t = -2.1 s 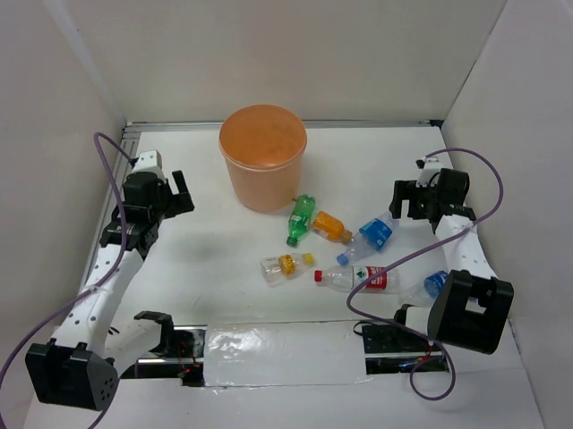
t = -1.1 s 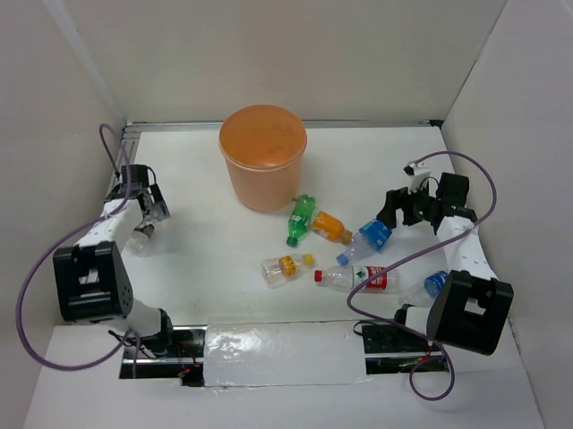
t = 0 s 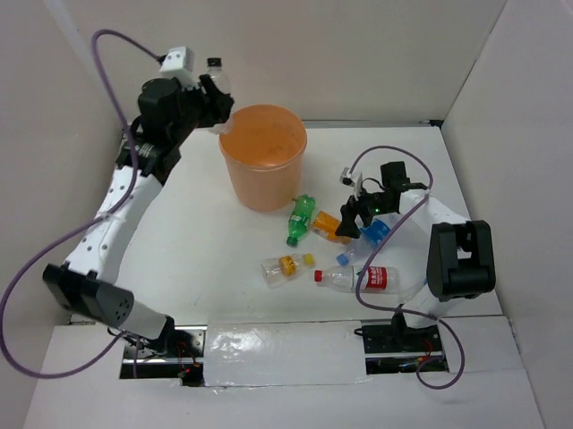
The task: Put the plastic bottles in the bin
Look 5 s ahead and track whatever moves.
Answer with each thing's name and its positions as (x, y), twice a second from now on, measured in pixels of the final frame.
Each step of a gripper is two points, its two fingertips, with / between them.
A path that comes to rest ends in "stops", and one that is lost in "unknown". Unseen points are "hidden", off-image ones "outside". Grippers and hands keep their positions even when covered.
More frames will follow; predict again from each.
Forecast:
clear bottle with black cap: (218, 96) (271, 159) hidden (274, 162) (274, 162) (274, 162) (274, 162) hidden hidden (274, 162) (274, 162)
orange juice bottle: (331, 227) (334, 227) (339, 206) (303, 105) hidden hidden hidden hidden hidden hidden hidden
clear bottle with yellow cap: (286, 266) (286, 266) (286, 266) (286, 266) (287, 260) (279, 203) (261, 107) hidden hidden (252, 154) (251, 154)
blue-label bottle with blue cap: (369, 238) (371, 238) (378, 242) (381, 243) (381, 243) (381, 243) (381, 243) (382, 249) (372, 187) (340, 126) (296, 142)
robot's left gripper: (214, 102)/(233, 100) (252, 132)/(281, 134) (278, 193)/(300, 217) (276, 243)/(292, 267) (279, 261)/(287, 272) (288, 166)/(306, 178) (250, 122)/(276, 124) (268, 139)/(297, 155) (289, 249)/(304, 278) (308, 266)/(318, 298) (332, 256)/(340, 287)
robot's right gripper: (335, 233)/(344, 213) (325, 237)/(334, 218) (348, 215)/(355, 201) (288, 116)/(294, 95) (274, 127)/(287, 107) (377, 193)/(384, 174) (383, 246)/(378, 218) (386, 259)/(378, 233) (380, 232)/(380, 231) (305, 114)/(305, 109) (249, 130)/(257, 107)

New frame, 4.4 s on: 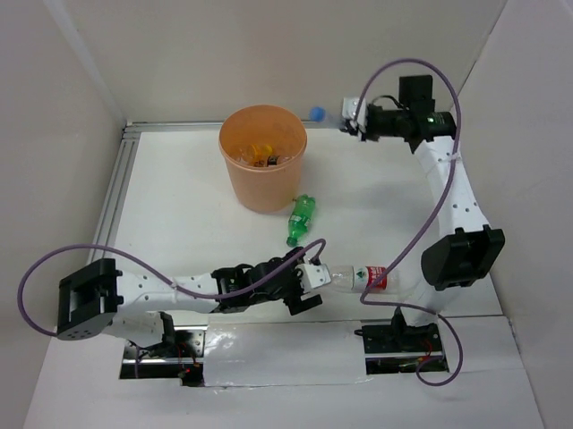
blue-label bottle with blue cap: (351, 122) (307, 138) (267, 153) (268, 155) (269, 160) hidden (271, 160) stops
red-label bottle with red cap: (357, 278) (359, 279) (359, 279) (332, 213) (279, 108) (259, 139) (253, 142) stops
green soda bottle: (300, 220) (300, 220) (300, 220) (300, 220) (300, 220) (300, 220) (300, 220) (301, 220) (301, 212) (269, 110) (252, 157)
robot's left gripper: (306, 266)/(316, 297) (323, 259)/(332, 290) (346, 272)/(348, 297) (334, 238)/(340, 249) (261, 118)/(276, 121) (258, 130)/(278, 136) (301, 204)/(327, 219) (290, 211)/(315, 221) (300, 214)/(316, 222) (257, 101)/(281, 103) (236, 131)/(266, 133)
robot's right gripper: (340, 129)/(340, 123) (243, 131)/(247, 103) (355, 122)/(371, 107) (398, 185)/(419, 173) (409, 214)/(433, 200) (419, 233)/(428, 215) (428, 246)/(435, 225) (449, 259)/(448, 236) (446, 260)/(446, 248) (436, 253)/(445, 234) (423, 240)/(452, 235)

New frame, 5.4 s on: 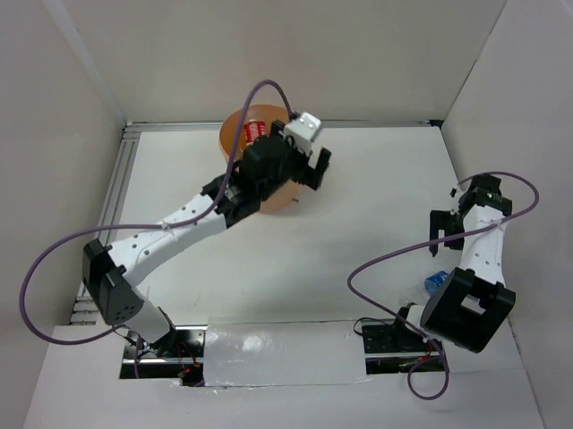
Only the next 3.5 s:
blue-label bottle with white cap: (432, 288) (430, 287) (428, 286) (432, 229) (396, 139) (297, 85) (292, 130) (281, 130)
robot's left gripper: (297, 144)/(326, 162) (308, 185)/(333, 207) (292, 194)/(318, 215) (275, 204)/(302, 223) (247, 232)/(275, 241) (231, 244)/(260, 247) (231, 243)/(260, 246) (238, 227)/(268, 233)
robot's right gripper: (435, 255)/(468, 259) (430, 280)/(465, 286) (422, 287)/(454, 295) (420, 259)/(440, 265) (388, 101)/(404, 89) (286, 83)/(294, 63) (278, 120)/(290, 99) (358, 100)/(388, 92)

